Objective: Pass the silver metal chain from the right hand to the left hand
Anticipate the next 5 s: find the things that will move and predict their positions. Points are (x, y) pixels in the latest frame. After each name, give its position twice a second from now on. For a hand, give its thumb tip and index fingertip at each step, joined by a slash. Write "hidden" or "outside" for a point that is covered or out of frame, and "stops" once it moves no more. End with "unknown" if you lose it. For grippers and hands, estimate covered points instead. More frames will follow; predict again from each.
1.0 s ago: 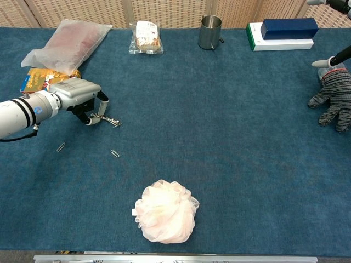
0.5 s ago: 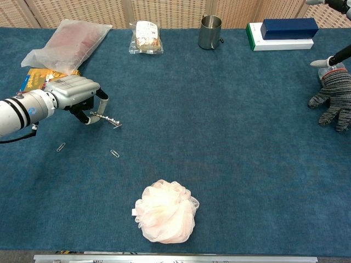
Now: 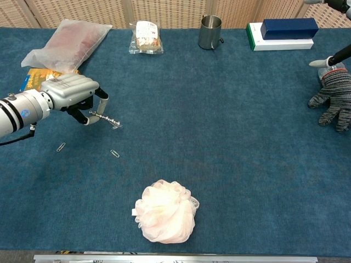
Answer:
silver beaded metal chain: (105, 118) (98, 122) (100, 135) (100, 143) (85, 135) (68, 132) (52, 136) (46, 138) (45, 135) (27, 123) (20, 119)
silver paper clip: (117, 127) (109, 130) (111, 145) (109, 153) (92, 145) (74, 142) (59, 146) (54, 148) (51, 144) (33, 134) (25, 130)
silver paper clip: (115, 153) (115, 153) (115, 153) (116, 154) (100, 147) (83, 144) (69, 147) (63, 149) (59, 144) (42, 133) (31, 130)
silver paper clip: (61, 147) (61, 147) (61, 147) (61, 147) (61, 147) (61, 147) (61, 147) (61, 147) (58, 145) (40, 137) (30, 133)
left robot hand: (99, 118)/(99, 115) (90, 121)/(91, 118) (92, 135)/(93, 131) (94, 142)/(94, 139) (79, 135)/(80, 131) (64, 132)/(64, 129) (48, 136)/(49, 133) (42, 139)/(42, 135) (40, 135)/(40, 131) (23, 123)/(23, 120) outside
right robot hand: (309, 64)/(304, 1) (313, 63)/(310, 0) (319, 60)/(321, 0) (322, 60)/(326, 0) (320, 62)/(320, 0) (317, 64)/(315, 0) (315, 66)/(311, 2) (314, 68)/(309, 4) (313, 68)/(309, 4) (313, 66)/(308, 2) (320, 65)/(316, 0)

